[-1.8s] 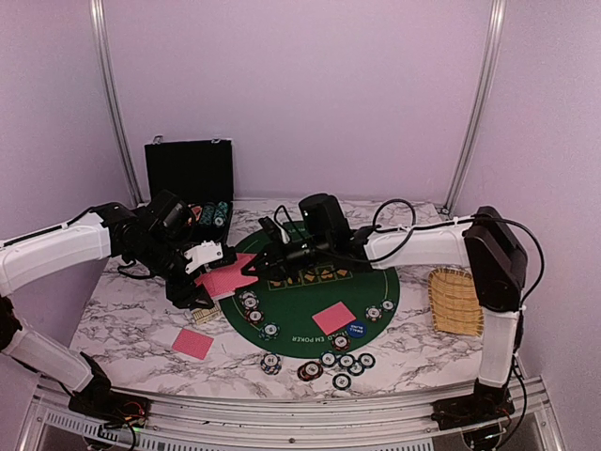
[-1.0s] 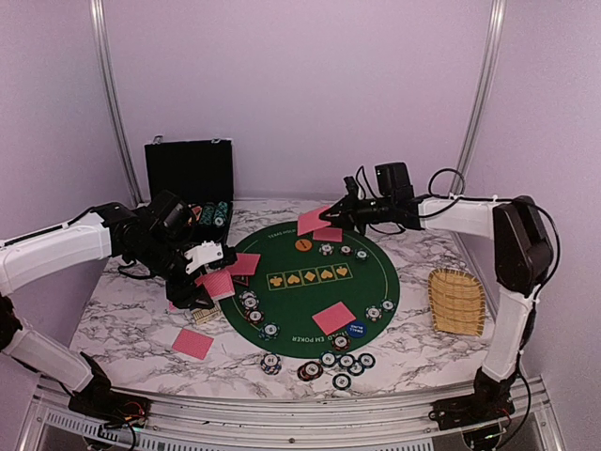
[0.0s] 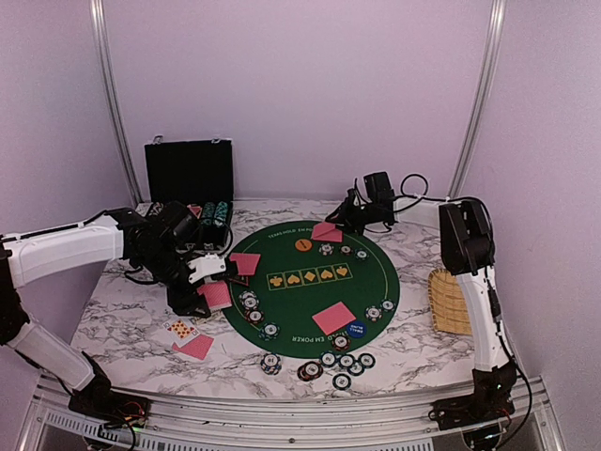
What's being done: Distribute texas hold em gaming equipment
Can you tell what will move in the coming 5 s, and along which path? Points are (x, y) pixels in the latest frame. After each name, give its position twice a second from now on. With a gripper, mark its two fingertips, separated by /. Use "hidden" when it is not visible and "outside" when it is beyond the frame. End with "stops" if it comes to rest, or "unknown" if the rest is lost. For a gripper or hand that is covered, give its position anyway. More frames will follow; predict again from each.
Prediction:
red-backed card deck: (215, 295) (213, 297) (214, 297) (215, 294) (217, 290) (217, 290) (220, 286) stops
red-backed playing card: (215, 293) (213, 295) (214, 295) (215, 292) (217, 288) (217, 288) (220, 284) (222, 283) (222, 283) (224, 284) (227, 284)
robot's left gripper: (205, 293)/(208, 315) (203, 294)/(207, 317) (204, 295)/(207, 317) (205, 292)/(209, 315) (207, 289)/(211, 311) (208, 289)/(212, 311) (210, 285)/(215, 307) stops
robot's right gripper: (327, 221)/(331, 225) (329, 222)/(340, 231) (338, 203)/(361, 216) (296, 260)/(320, 272) (253, 284)/(273, 298) (239, 282)/(257, 299) (225, 283)/(242, 300) (211, 285)/(228, 303) (207, 283)/(222, 300) (221, 281)/(232, 296) (227, 278)/(237, 291)

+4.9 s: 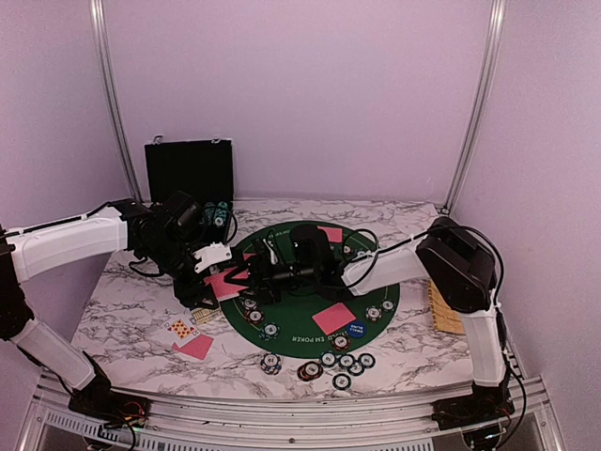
red-backed playing card: (226, 284) (228, 283) (230, 282) (232, 281) (260, 280) (294, 279) (326, 297) (333, 306) (336, 308) stops
robot's right gripper: (227, 279)/(236, 291) (229, 277)/(237, 288) (238, 277)/(240, 281) (241, 277)/(241, 277) (258, 273)/(258, 273) (295, 271)/(295, 271) (334, 291)/(334, 291) (343, 305)/(343, 305) (346, 306)/(346, 306) (349, 306)/(351, 307) (345, 301)/(358, 304)

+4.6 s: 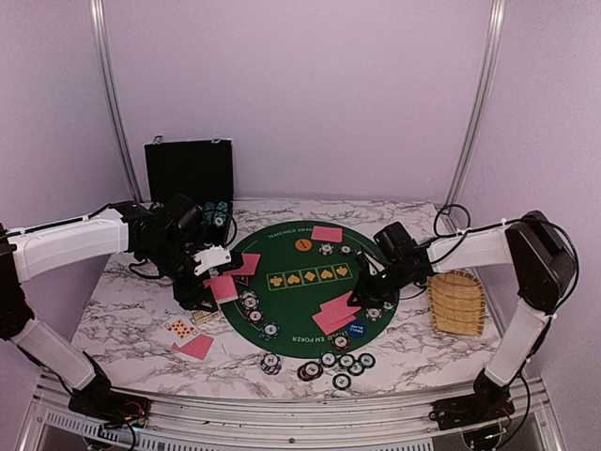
black-suit number card: (221, 287) (221, 287) (221, 286) (221, 285) (222, 283) (223, 280) (224, 279) (224, 279) (227, 280) (233, 279) (238, 276)
robot's right gripper: (348, 304)/(352, 305) (340, 294)/(359, 298) (317, 252)/(344, 263) (252, 278)/(270, 296) (228, 276)/(242, 295) (217, 277)/(229, 296) (204, 279)/(216, 298) (213, 281)/(221, 294) (224, 278)/(231, 288) (233, 276)/(239, 284) (239, 275)/(246, 283)

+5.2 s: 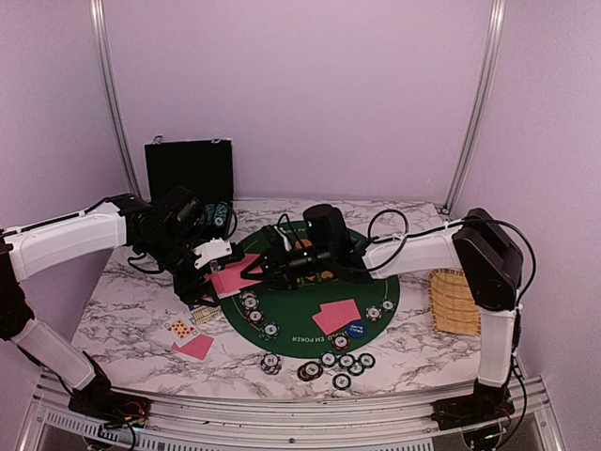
black-suit number card: (239, 275) (251, 273) (272, 243) hidden hidden hidden (284, 276) stops
robot's right gripper: (243, 275)/(247, 279) (257, 275)/(258, 275) (284, 236)/(284, 236) (279, 243)/(279, 243) (284, 267)/(284, 267) (282, 285)/(287, 271) (277, 270)/(299, 241) (284, 235)/(305, 235) (253, 260)/(270, 270) (230, 269)/(244, 283) (220, 277)/(233, 292)

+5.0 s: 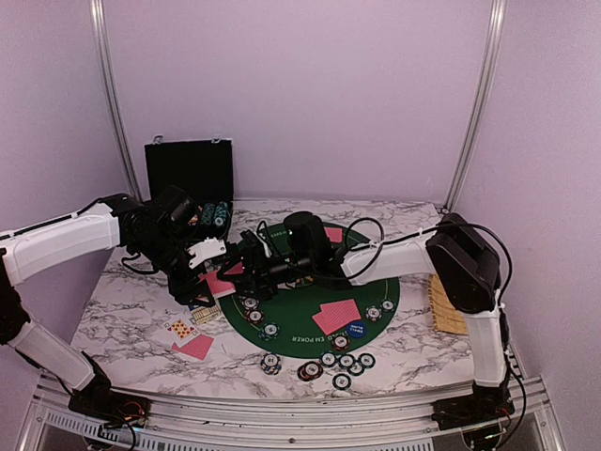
queen playing card: (218, 281) (218, 281) (219, 281) (223, 280) (228, 278) (236, 272) (261, 251) hidden hidden hidden hidden
black-suit number card: hidden hidden hidden hidden (179, 296) (172, 316) (162, 332) stops
red-suit number card: hidden hidden hidden hidden (178, 295) (171, 306) (162, 312) stops
robot's right gripper: (218, 277)/(232, 292) (205, 279)/(217, 294) (212, 282)/(222, 295) (220, 278)/(227, 287) (231, 278)/(233, 281) (242, 273)/(242, 273) (271, 259)/(271, 259) (292, 225)/(292, 225) (294, 256)/(294, 256) (294, 270)/(295, 267) (283, 288)/(293, 269)

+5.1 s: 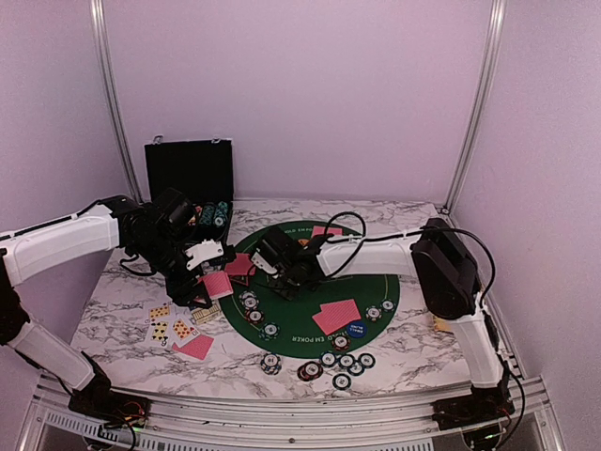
robot's right gripper: (281, 286)/(293, 268) (282, 228)/(312, 220) (279, 241)/(300, 253) (241, 268)/(256, 283) (230, 272)/(242, 289) (218, 276)/(229, 294) (208, 276)/(218, 295) (204, 281)/(215, 299) (209, 282)/(218, 295) (217, 278)/(226, 288) (216, 277)/(227, 289)

